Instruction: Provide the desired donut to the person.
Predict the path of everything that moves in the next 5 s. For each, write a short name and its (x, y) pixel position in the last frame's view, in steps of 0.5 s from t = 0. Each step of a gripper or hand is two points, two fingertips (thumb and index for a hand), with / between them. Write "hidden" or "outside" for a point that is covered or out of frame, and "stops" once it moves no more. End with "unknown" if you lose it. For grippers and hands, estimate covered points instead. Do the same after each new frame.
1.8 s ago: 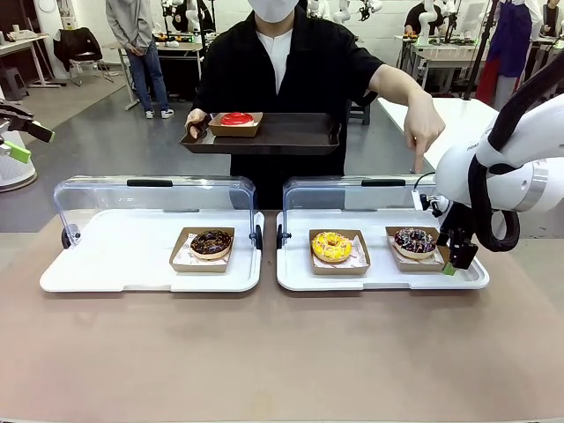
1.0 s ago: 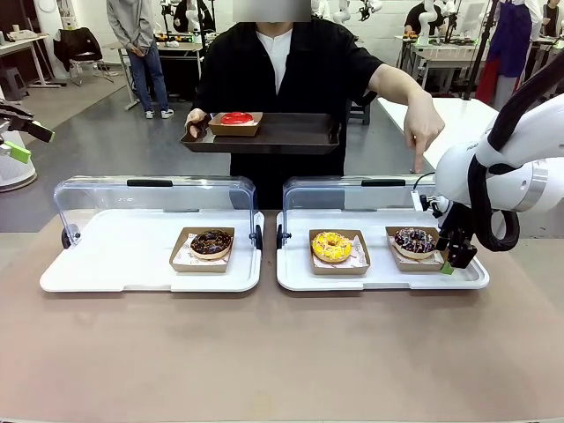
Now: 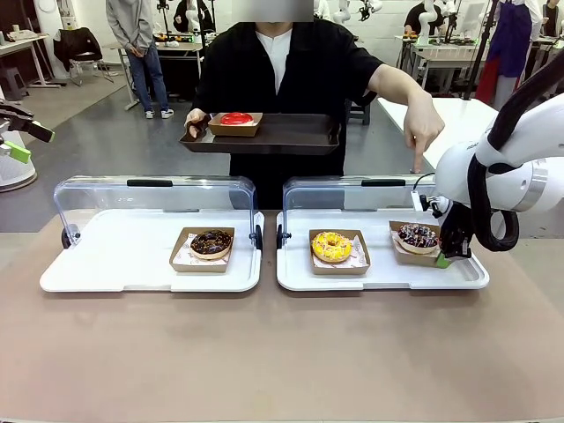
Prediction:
boxed chocolate donut with white and purple sprinkles: (419, 243) (420, 246) (421, 249) (429, 204) (448, 134) (441, 117) (444, 111) (444, 113) (442, 113) (360, 126) (331, 128)
dark brown serving tray: (263, 133) (263, 134) (263, 134) (264, 136) (273, 145) (278, 163) (278, 167) (278, 167) (276, 166) stops
boxed red glazed donut: (236, 123) (236, 124) (236, 124) (237, 126) (243, 133) (243, 148) (242, 153) (242, 153) (240, 152) stops
hand on the left: (202, 116)/(196, 137) (202, 117)/(196, 137) (202, 117)/(196, 138) (203, 119)/(196, 140) (200, 127)/(197, 149) (194, 143)/(194, 167) (190, 149)/(192, 174) (190, 148)/(192, 174) (187, 147)/(190, 173) stops
hand on the right: (410, 147)/(417, 173) (411, 144)/(417, 168) (412, 141)/(417, 164) (357, 129)/(354, 145) (349, 132)/(350, 152) (363, 147)/(363, 171) (367, 148)/(364, 174) (367, 147)/(365, 174) (366, 146)/(363, 173) stops
robot's right gripper: (440, 264)/(440, 264) (441, 266)/(441, 266) (452, 257)/(452, 257) (465, 215)/(466, 216) (485, 133)/(485, 133) (472, 119)/(472, 120) (477, 113)/(477, 114) (477, 114)/(477, 115) (475, 114)/(475, 115) (392, 122)/(392, 122) (350, 131)/(350, 132)

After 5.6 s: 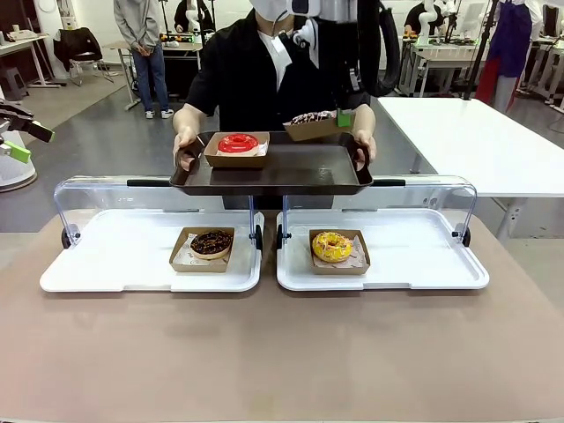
boxed chocolate donut with white and purple sprinkles: (318, 126) (313, 145) (313, 149) (313, 153) (314, 157) (313, 157) (313, 157) (312, 158) (311, 159) (309, 156) (323, 140)
dark brown serving tray: (271, 163) (271, 162) (271, 162) (270, 162) (269, 161) (269, 161) (269, 161) (268, 163) (265, 164) (264, 162) (281, 148)
boxed red glazed donut: (237, 149) (236, 148) (236, 148) (235, 147) (234, 147) (234, 147) (234, 147) (232, 149) (229, 150) (229, 148) (245, 135)
hand on the left: (184, 145)/(187, 170) (183, 144)/(187, 169) (183, 144)/(186, 169) (182, 144)/(186, 169) (182, 144)/(185, 169) (181, 144)/(185, 169) (181, 144)/(185, 169) (180, 145)/(184, 170) (176, 145)/(181, 171) (176, 143)/(180, 169) (197, 130)/(200, 153)
hand on the right: (361, 143)/(359, 169) (360, 142)/(357, 167) (360, 142)/(356, 167) (359, 142)/(355, 167) (359, 142)/(354, 167) (359, 142)/(354, 167) (359, 142)/(354, 167) (357, 143)/(353, 167) (353, 144)/(350, 168) (352, 142)/(349, 166) (358, 129)/(360, 150)
robot's right gripper: (342, 125)/(342, 126) (338, 147)/(338, 147) (339, 157)/(339, 158) (338, 166)/(338, 166) (332, 152)/(339, 173) (332, 154)/(339, 173) (332, 152)/(340, 173) (350, 149)/(366, 166) (436, 108)/(470, 126) (455, 111)/(488, 135) (452, 109)/(485, 131)

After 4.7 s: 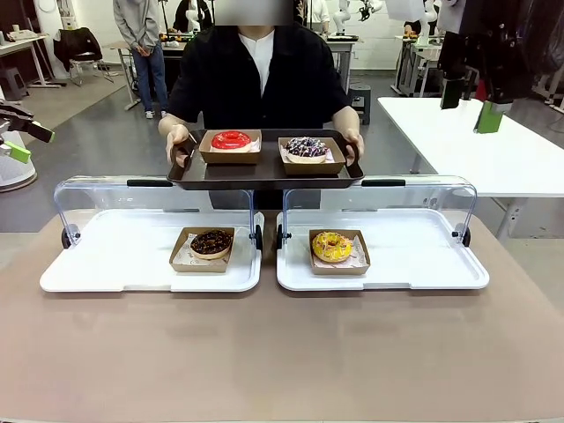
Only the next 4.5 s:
boxed chocolate donut with white and purple sprinkles: (310, 154) (331, 131) (376, 117) (401, 116) (417, 122) (445, 138) (459, 141) (464, 142) stops
dark brown serving tray: (265, 160) (291, 140) (347, 128) (388, 126) (428, 135) (458, 151) (471, 153) (477, 154) stops
boxed red glazed donut: (230, 145) (256, 129) (311, 121) (363, 127) (411, 136) (449, 156) (466, 159) (472, 160) stops
hand on the left: (178, 141)/(182, 167) (209, 123)/(212, 144) (276, 119)/(285, 138) (349, 130)/(359, 145) (419, 144)/(419, 156) (464, 163)/(470, 172) (481, 165)/(490, 178) stops
hand on the right: (352, 140)/(349, 164) (361, 122)/(367, 140) (384, 104)/(393, 117) (395, 103)/(404, 110) (399, 108)/(412, 112) (417, 124)/(426, 130) (429, 127)/(439, 133) (435, 128)/(446, 133) stops
robot's right gripper: (452, 109)/(486, 132) (452, 109)/(485, 132) (452, 109)/(486, 132) (463, 92)/(495, 113) (543, 79)/outside (542, 96)/outside (543, 113)/outside (539, 117)/(562, 132) stops

